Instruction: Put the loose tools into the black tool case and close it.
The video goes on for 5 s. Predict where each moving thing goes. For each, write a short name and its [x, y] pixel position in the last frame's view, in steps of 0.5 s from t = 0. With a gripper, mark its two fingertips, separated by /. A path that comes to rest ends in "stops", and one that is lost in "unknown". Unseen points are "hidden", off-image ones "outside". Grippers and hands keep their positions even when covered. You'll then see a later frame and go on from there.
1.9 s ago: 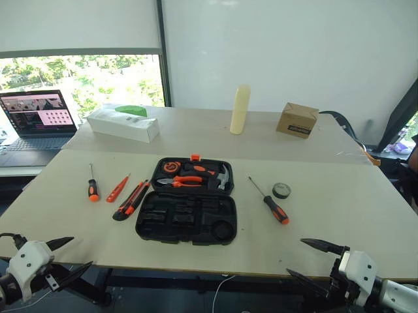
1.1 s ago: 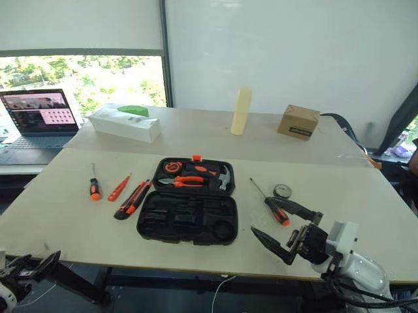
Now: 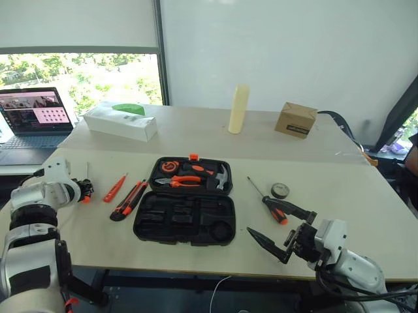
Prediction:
short black and orange screwdriver: [87, 186] [104, 176] [185, 190] [179, 195] [181, 197] [181, 198] [182, 199] [181, 199] [178, 199] stops
long black and orange screwdriver: [272, 205] [272, 205] [272, 205] [272, 205] [272, 205] [272, 205] [272, 205] [272, 205] [272, 205] [272, 205] [271, 190]
left gripper: [89, 183]/[93, 191] [109, 170]/[112, 174] [175, 188]/[176, 192] [169, 195]/[170, 200] [167, 197]/[169, 204] [168, 197]/[169, 203] [169, 197]/[169, 201] [163, 198]/[164, 205] [129, 204]/[133, 230] [145, 209]/[147, 238] [144, 210]/[147, 240]
right gripper: [266, 198]/[247, 228] [285, 208]/[263, 235] [282, 207]/[260, 233] [280, 207]/[256, 234] [277, 208]/[254, 234] [277, 209]/[254, 235] [277, 210]/[254, 236] [289, 218]/[264, 241] [339, 245]/[312, 259] [287, 208]/[275, 218] [271, 188]/[266, 195]

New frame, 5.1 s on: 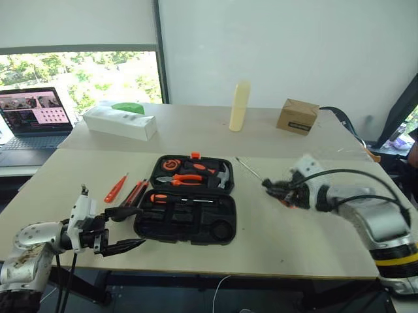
long black and orange screwdriver: [270, 186] [201, 201] [200, 205] [199, 206] [197, 211] [199, 210] [197, 211] [197, 211] [199, 210] stops
left gripper: [144, 210]/[146, 240] [139, 217]/[144, 245] [136, 221]/[142, 249] [135, 222]/[141, 250] [135, 221]/[141, 249] [133, 218]/[140, 245] [132, 219]/[139, 246] [107, 220]/[120, 242] [61, 205]/[84, 213] [92, 182]/[109, 186] [111, 187]/[114, 190]
right gripper: [269, 185]/[266, 191] [201, 198]/[199, 203] [198, 202]/[197, 206] [197, 203]/[195, 207] [201, 204]/[203, 215] [196, 204]/[194, 209] [187, 203]/[186, 207] [195, 196]/[192, 208] [246, 187]/[234, 215] [255, 180]/[240, 210] [254, 180]/[239, 209]

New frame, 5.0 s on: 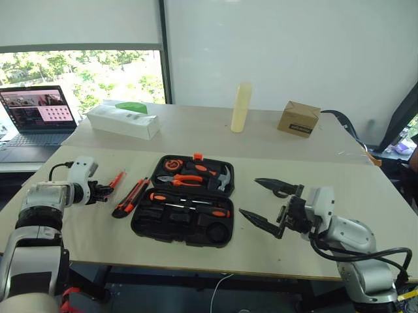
orange voltage tester pen: [114, 185] [161, 178] [170, 210] [165, 209] [165, 208] [166, 208] stops
left gripper: [111, 187]/[114, 190] [150, 177]/[152, 185] [161, 206]/[161, 213] [155, 205]/[155, 213] [151, 202]/[154, 213] [154, 202]/[156, 212] [160, 207]/[160, 209] [163, 206]/[163, 209] [163, 207]/[163, 210] [80, 222]/[100, 228] [78, 209]/[99, 217]
right gripper: [254, 180]/[239, 209] [259, 190]/[245, 222] [258, 196]/[243, 228] [257, 196]/[242, 228] [256, 197]/[241, 228] [255, 197]/[241, 228] [253, 197]/[240, 228] [253, 196]/[239, 228] [251, 198]/[237, 228] [250, 196]/[237, 228] [248, 194]/[234, 226]

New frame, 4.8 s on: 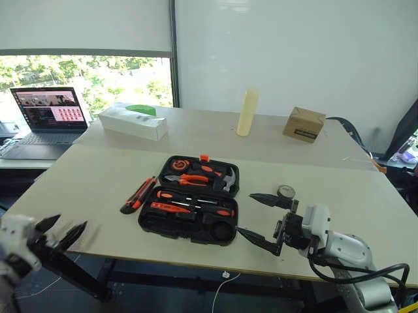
orange and black utility knife: [138, 196] [133, 198] [135, 202] [162, 219] [170, 224] [169, 224] [172, 228] stops
left gripper: [61, 215]/[87, 221] [103, 202]/[118, 210] [134, 198]/[141, 204] [153, 214]/[156, 220] [158, 219]/[161, 227] [157, 218]/[160, 230] [163, 211]/[163, 226] [173, 215]/[173, 223] [175, 221]/[175, 223] [151, 202]/[155, 219] [142, 190]/[148, 214]
right gripper: [249, 195]/[235, 227] [248, 193]/[234, 225] [248, 194]/[234, 226] [256, 206]/[244, 239] [259, 209]/[247, 243] [258, 207]/[246, 240] [259, 207]/[247, 238] [258, 208]/[246, 239] [261, 210]/[248, 240] [302, 214]/[284, 238] [297, 199]/[281, 216]

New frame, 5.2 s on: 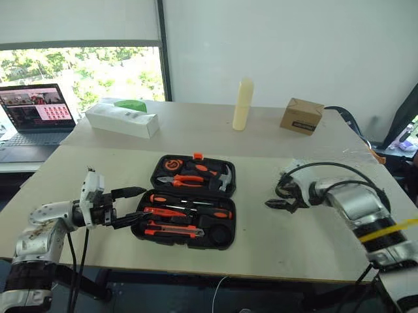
black tape roll: [281, 190] [259, 204] [237, 217] [222, 226] [222, 231] [219, 230] [225, 230] [222, 230] [221, 230] [221, 226] [223, 225]
left gripper: [146, 190]/[152, 213] [148, 198]/[153, 224] [150, 205]/[155, 235] [152, 211]/[155, 243] [140, 193]/[148, 216] [135, 211]/[136, 215] [140, 204]/[143, 209] [132, 179]/[144, 183] [153, 175]/[157, 181] [155, 173]/[157, 179] [148, 183]/[150, 191]
right gripper: [276, 188]/[265, 203] [254, 200]/[247, 216] [233, 213]/[230, 229] [217, 218]/[219, 237] [233, 208]/[235, 226] [240, 213]/[240, 215] [243, 205]/[241, 209] [242, 181]/[233, 189] [228, 181]/[224, 187] [227, 177]/[224, 182] [240, 181]/[238, 188]

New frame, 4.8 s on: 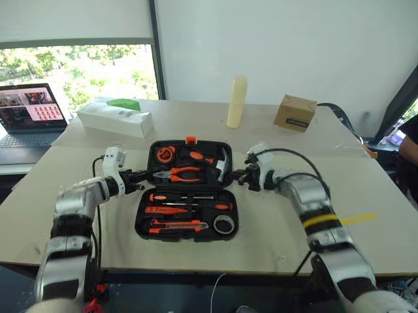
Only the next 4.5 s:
black tool case: [188, 191] [197, 222] [201, 235] [201, 235] [197, 221] [197, 211] [195, 210] [190, 210] [186, 210] [184, 211]
left gripper: [149, 171]/[151, 176] [146, 201]/[148, 212] [145, 202]/[146, 211] [153, 188]/[153, 191] [165, 192]/[165, 194] [175, 183]/[175, 186] [186, 182]/[186, 185] [193, 191]/[193, 193] [191, 193]/[191, 195] [184, 192]/[186, 196]
right gripper: [232, 172]/[230, 176] [253, 195]/[249, 206] [260, 228]/[257, 238] [248, 264]/[248, 267] [225, 245]/[225, 248] [229, 236]/[229, 239] [227, 236]/[227, 238] [216, 226]/[216, 229] [210, 223]/[210, 226] [216, 219]/[215, 224]

